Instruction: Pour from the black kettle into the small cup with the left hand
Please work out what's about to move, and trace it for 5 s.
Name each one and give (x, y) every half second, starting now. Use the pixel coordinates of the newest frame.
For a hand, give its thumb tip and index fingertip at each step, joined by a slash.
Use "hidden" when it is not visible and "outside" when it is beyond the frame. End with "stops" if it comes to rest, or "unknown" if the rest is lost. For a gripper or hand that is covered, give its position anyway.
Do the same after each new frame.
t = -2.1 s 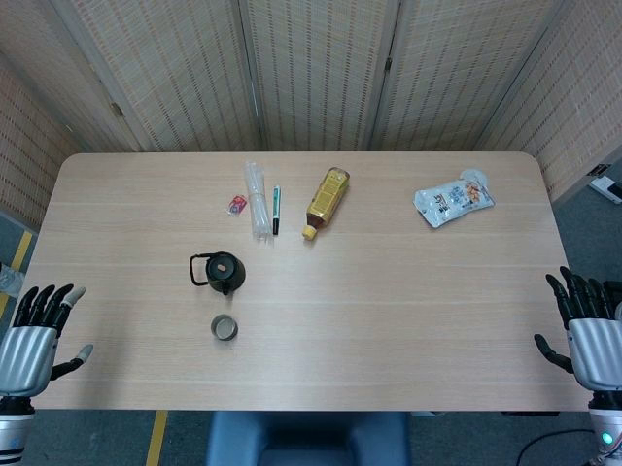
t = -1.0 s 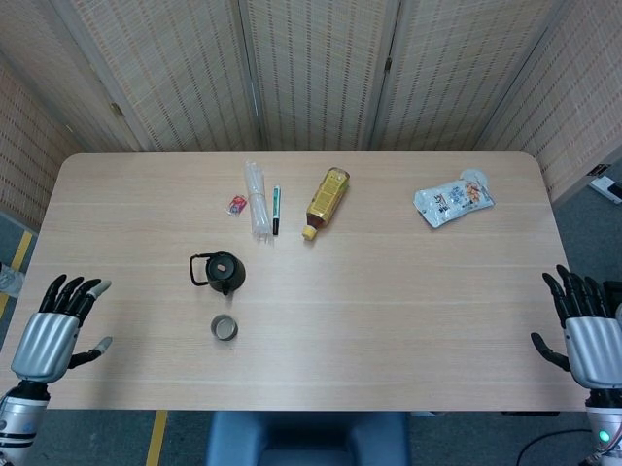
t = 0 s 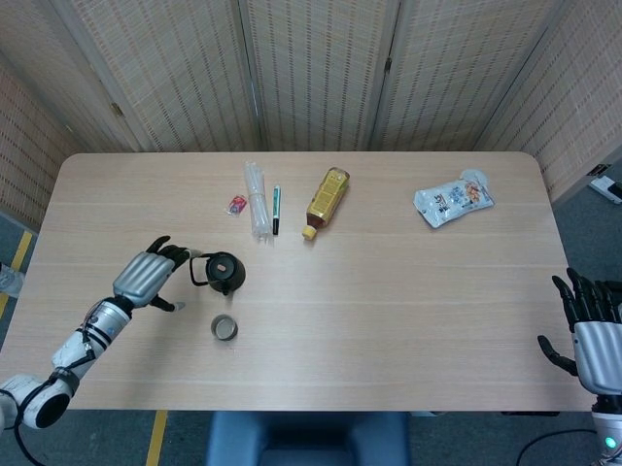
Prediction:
black kettle: (222, 272) (222, 272) (222, 272) (222, 276) (223, 281) (223, 281) (223, 281) (223, 281) (222, 282) stops
left robot hand: (184, 305)/(200, 253) (199, 291)/(206, 246) (203, 287)/(203, 248) (200, 298)/(199, 262) (197, 307)/(201, 270) (200, 319)/(213, 280) (199, 324)/(217, 290) (195, 322)/(213, 293) (193, 323)/(209, 296) (196, 326)/(208, 299) (197, 328)/(208, 300)

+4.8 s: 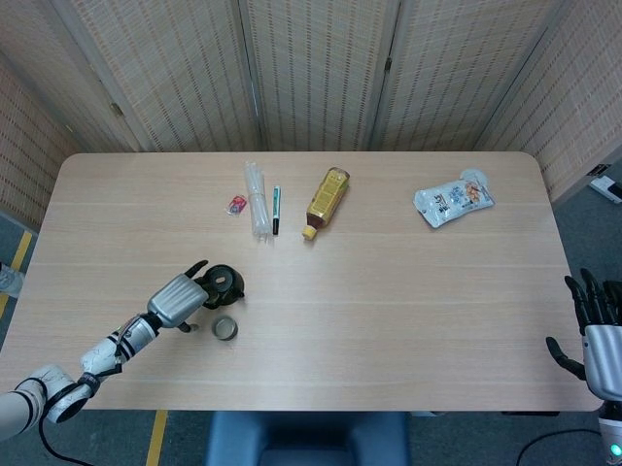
black kettle: (221, 285) (221, 286) (220, 288) (218, 292) (213, 289) (208, 289) (205, 289) (203, 284) (200, 280) (196, 277) (195, 285)
left robot hand: (197, 327)/(208, 300) (197, 330)/(207, 301) (194, 334)/(204, 302) (194, 333)/(202, 303) (196, 324)/(200, 295) (196, 315)/(197, 286) (206, 305)/(197, 280) (218, 291)/(196, 274) (217, 276)/(192, 270) (211, 267)/(187, 268) (209, 275)/(186, 276)
right robot hand: (548, 338)/(566, 277) (549, 337)/(567, 276) (549, 337)/(568, 276) (551, 336)/(570, 275) (552, 336)/(572, 275) (554, 335)/(574, 274) (559, 334)/(581, 274) (560, 333)/(582, 273) (557, 333)/(580, 272) stops

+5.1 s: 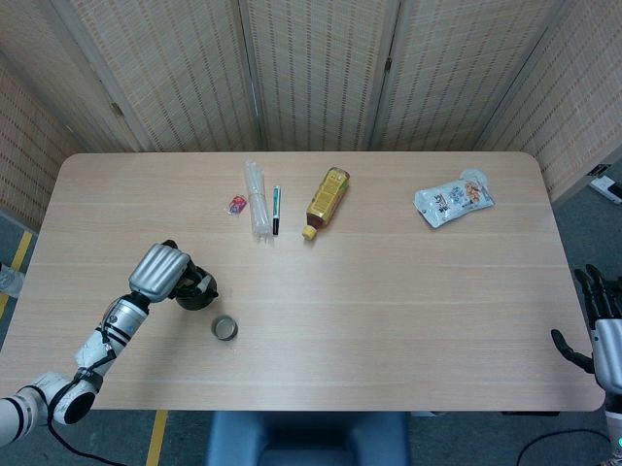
black kettle: (194, 286) (191, 294) (191, 305) (192, 308) (191, 308) (191, 310) (191, 310) (190, 308) stops
left robot hand: (209, 277)/(186, 278) (206, 287)/(184, 286) (209, 301)/(187, 298) (213, 307)/(190, 305) (215, 308)/(192, 307) (218, 311)/(196, 310) (218, 311)/(196, 310) (216, 308)/(194, 308) stops
right robot hand: (554, 331)/(576, 271) (552, 328)/(573, 268) (559, 325)/(584, 264) (558, 327)/(582, 267) (558, 329)/(583, 268) (558, 330)/(583, 269) (560, 330)/(586, 270) (562, 331)/(589, 271) stops

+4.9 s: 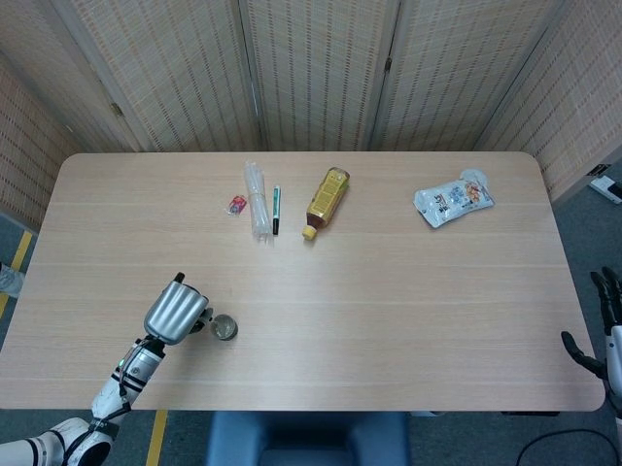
black kettle: (186, 309) (187, 310) (189, 310) (199, 317) (206, 303) (198, 290) (193, 282) stops
left robot hand: (212, 309)/(191, 309) (214, 310)/(192, 310) (216, 309)/(193, 310) (222, 313)/(197, 310) (216, 290)/(191, 291) (212, 272)/(188, 277) (211, 263)/(186, 270) (212, 266)/(187, 272) (215, 272)/(191, 274) (218, 271)/(200, 267) (206, 257)/(197, 237)

